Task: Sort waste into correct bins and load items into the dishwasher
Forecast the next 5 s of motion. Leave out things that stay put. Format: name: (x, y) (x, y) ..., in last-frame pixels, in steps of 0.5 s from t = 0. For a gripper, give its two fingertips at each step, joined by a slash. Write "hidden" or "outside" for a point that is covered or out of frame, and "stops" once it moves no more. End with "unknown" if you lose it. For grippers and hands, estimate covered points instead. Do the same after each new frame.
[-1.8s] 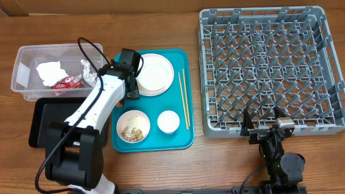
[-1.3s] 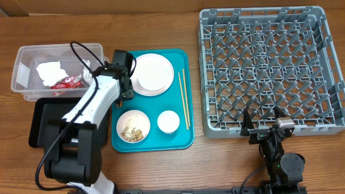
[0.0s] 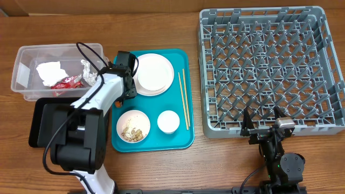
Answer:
orange carrot: (119, 92) (122, 92) (123, 92) (124, 82) (99, 88) (73, 94) (61, 104) (68, 117) (76, 124) (75, 119) (77, 105)
robot's left gripper: (115, 96)/(125, 94) (117, 97)/(124, 96) (119, 97)/(124, 96) (120, 88)/(125, 87) (119, 81)/(125, 80) (83, 91)/(89, 88) (57, 110)/(61, 104) (71, 125)/(73, 119) (78, 128)/(79, 123) (77, 124)/(80, 105) (75, 108)/(79, 93)

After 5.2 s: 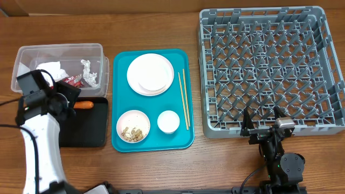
robot's left gripper: (70, 102)/(76, 89) (91, 98)/(100, 89) (129, 106)/(140, 103) (136, 100)/(163, 96) (144, 102)/(154, 101) (142, 109)/(151, 107) (144, 112)/(153, 110) (144, 119)/(153, 117) stops

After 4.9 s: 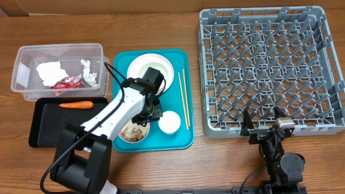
pale pink bowl: (133, 126) (133, 126) (133, 124) (131, 122) (130, 120) (127, 115) (120, 108) (100, 107) (78, 110) (72, 108) (73, 105)
robot's left gripper: (145, 121)/(153, 119) (146, 121)/(152, 119) (148, 120)/(149, 119) (147, 120)/(147, 120) (147, 120)/(147, 120) (144, 114)/(144, 114) (136, 108)/(136, 108) (116, 106)/(116, 106) (91, 103)/(91, 103) (81, 98)/(81, 98) (76, 97)/(76, 97)

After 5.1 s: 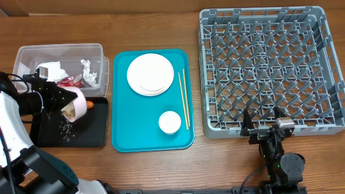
pale pink bowl: (73, 104) (81, 105) (77, 106) (68, 106) (65, 105) (61, 104) (58, 104) (58, 103) (60, 105) (78, 92) (102, 88)
robot's left gripper: (77, 95)/(77, 95) (86, 94)/(86, 94) (68, 102)/(68, 102) (64, 103)/(64, 103) (54, 103)/(54, 103) (57, 104)/(57, 104) (56, 103)/(56, 103) (55, 102)/(55, 102) (58, 103)/(58, 103) (73, 89)/(73, 89) (116, 83)/(116, 83)

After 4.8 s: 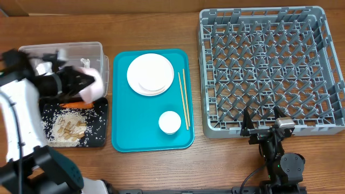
pale pink bowl: (89, 85) (122, 93) (130, 104) (132, 113) (134, 116) stops
robot's left gripper: (95, 79)/(95, 79) (137, 92)/(137, 92) (146, 106)/(146, 106) (148, 116)/(148, 116) (148, 115)/(149, 115) (143, 117)/(154, 117) (140, 94)/(153, 93) (141, 92)/(154, 92) (156, 117)/(169, 119) (158, 124)/(167, 125) (159, 125)/(166, 125)

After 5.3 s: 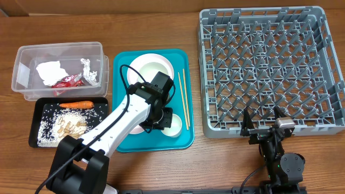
white cup: (171, 125) (170, 123) (169, 106) (167, 89) (167, 78) (167, 78) (165, 77) (170, 78) (176, 81) (179, 83) (183, 85)
robot's left gripper: (161, 126)/(162, 126) (161, 123)/(161, 123) (160, 88)/(160, 88) (158, 78)/(158, 78) (159, 77)/(159, 77) (159, 77)/(159, 77) (159, 76)/(159, 76) (165, 77)/(165, 77) (169, 79)/(169, 79) (170, 79)/(170, 79) (176, 82)/(176, 82)
robot's right gripper: (246, 110)/(274, 107) (246, 110)/(274, 107) (246, 110)/(274, 107) (244, 110)/(271, 106) (237, 115)/(258, 107) (224, 94)/(239, 87) (209, 86)/(211, 75) (194, 98)/(191, 84) (185, 99)/(185, 83) (184, 95)/(186, 76) (185, 95)/(185, 78)

